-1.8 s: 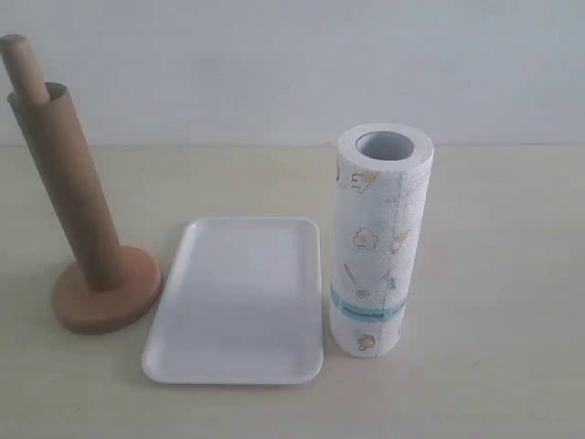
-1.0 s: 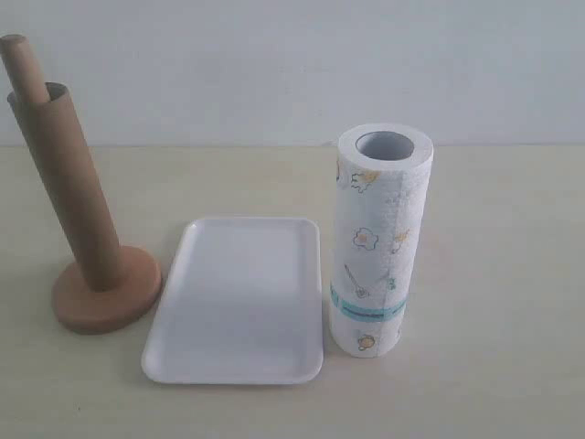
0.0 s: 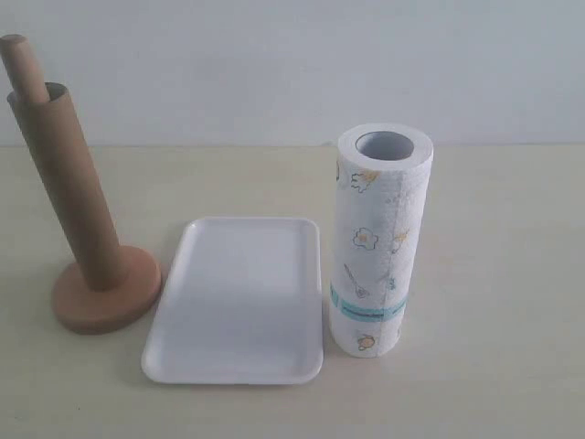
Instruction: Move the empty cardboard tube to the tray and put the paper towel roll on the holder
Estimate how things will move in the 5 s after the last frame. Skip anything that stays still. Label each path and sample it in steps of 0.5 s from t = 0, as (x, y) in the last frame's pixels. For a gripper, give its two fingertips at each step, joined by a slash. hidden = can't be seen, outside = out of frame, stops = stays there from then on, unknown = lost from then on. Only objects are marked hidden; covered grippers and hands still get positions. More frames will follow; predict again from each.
brown cardboard tube: (69, 186) (69, 186) (69, 186) (69, 186) (70, 185) (48, 124) (37, 91) hidden hidden (159, 49) (162, 56)
robot's left gripper: outside outside outside/(82, 187) (32, 172)/(115, 189) (59, 176)/(103, 187) (37, 137)/(85, 149) outside outside outside outside outside

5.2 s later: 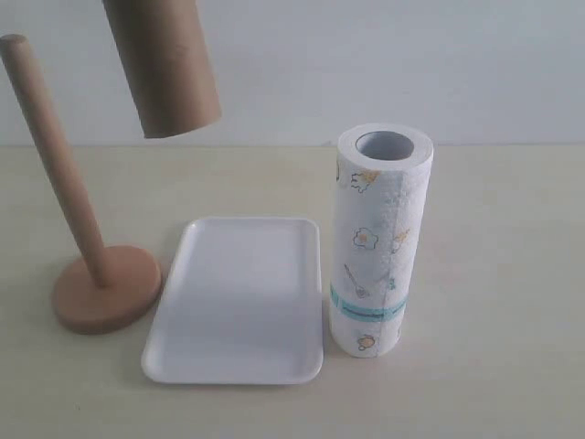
brown cardboard tube: (163, 57) (164, 26) hidden (60, 22) (89, 53) (182, 112) (216, 159) (242, 238) (246, 262) (242, 272) (235, 271)
robot's left gripper: outside outside outside outside outside (171, 74)/(222, 73) (206, 148)/(253, 145) (231, 233)/(274, 234) (232, 241)/(274, 240) (225, 242)/(273, 241) (219, 242)/(266, 243)

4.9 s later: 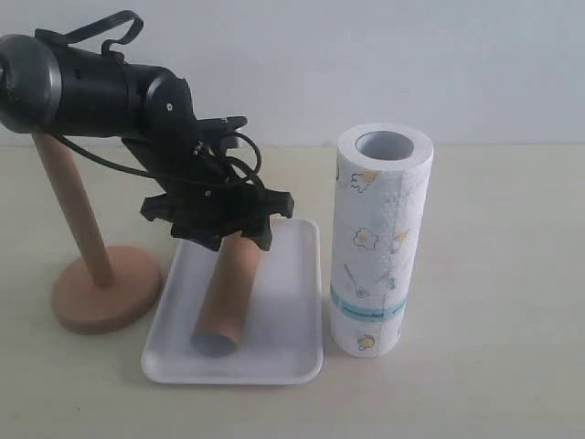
robot's left gripper: (222, 244)/(270, 244) (217, 171)/(256, 169) outside outside outside outside outside outside outside stops

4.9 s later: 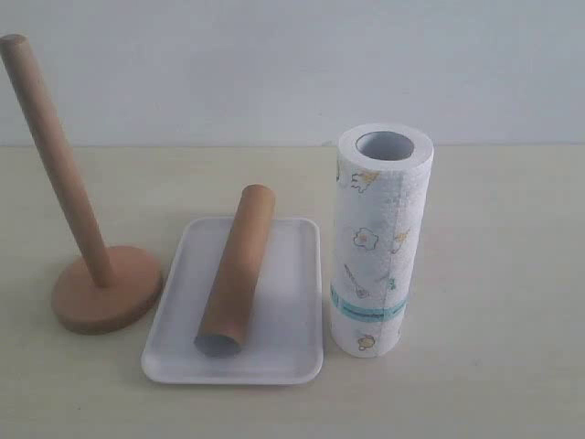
white printed paper towel roll: (377, 238) (377, 238) (377, 238) (377, 238) (377, 238) (377, 238) (376, 233) (373, 229) (361, 227) (355, 226) (380, 193)
robot's right gripper: outside outside (566, 270)/(566, 270) (465, 231)/(465, 231) (437, 237)/(468, 225) (378, 250)/(448, 227) (350, 238)/(415, 219) (336, 231)/(397, 214) (307, 238)/(365, 216) (307, 234)/(358, 214) (317, 203)/(374, 181)

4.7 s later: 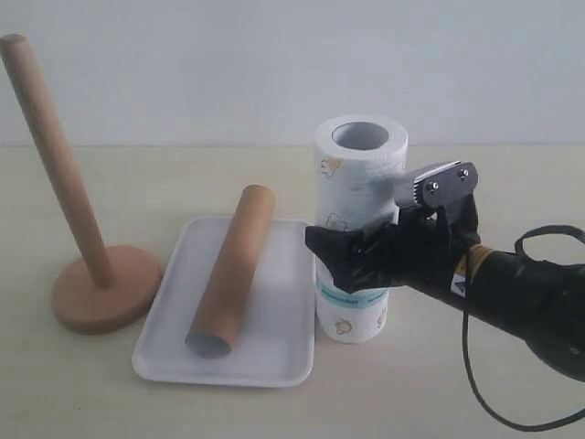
white printed paper towel roll: (357, 227) (399, 164) (440, 102) (437, 78) (362, 46) hidden (30, 22) (26, 32) (24, 76) (33, 126) (49, 171)
robot's right gripper: (307, 233)/(359, 213) (332, 148)/(396, 123) (372, 80)/(448, 57) (370, 39)/(448, 21) outside outside outside outside outside outside/(21, 91) outside/(50, 159)

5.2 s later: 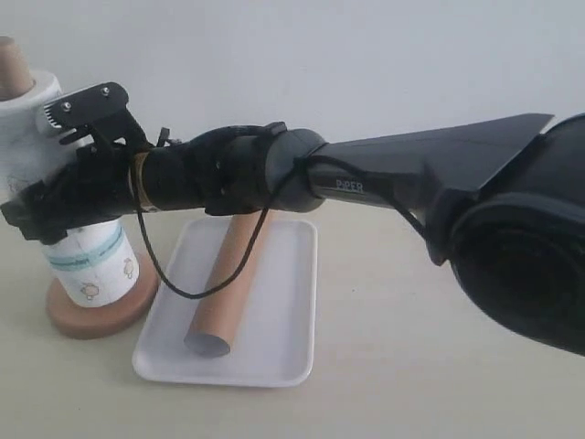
robot's right gripper: (1, 210)/(65, 177) outside/(78, 184) outside/(44, 66) outside outside outside (400, 121)/(400, 121) (441, 153)/(441, 152) outside outside outside

